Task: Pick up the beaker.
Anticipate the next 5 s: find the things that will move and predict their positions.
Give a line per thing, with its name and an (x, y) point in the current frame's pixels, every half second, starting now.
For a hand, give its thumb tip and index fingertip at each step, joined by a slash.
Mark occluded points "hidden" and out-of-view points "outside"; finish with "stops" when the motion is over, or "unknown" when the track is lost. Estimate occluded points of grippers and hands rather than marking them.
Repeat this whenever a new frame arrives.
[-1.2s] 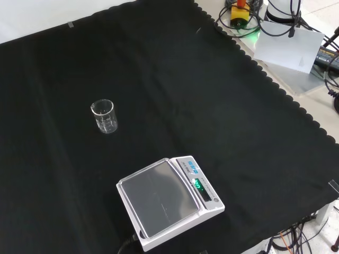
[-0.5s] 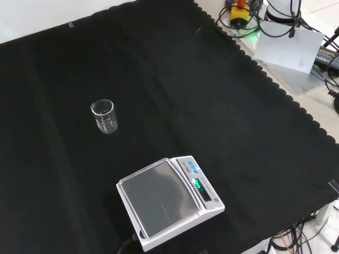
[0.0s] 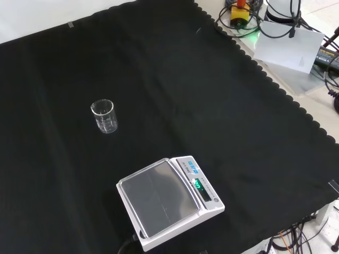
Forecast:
white five-fingered robot hand: outside (166, 31)/(115, 12) (142, 71)/(89, 61) (125, 92)/(72, 85) (123, 101)/(72, 97) (121, 110)/(73, 109) (122, 114)/(75, 115) (122, 118)/(77, 121) (122, 120)/(80, 124) (122, 119)/(90, 119) (120, 120)/(89, 119)

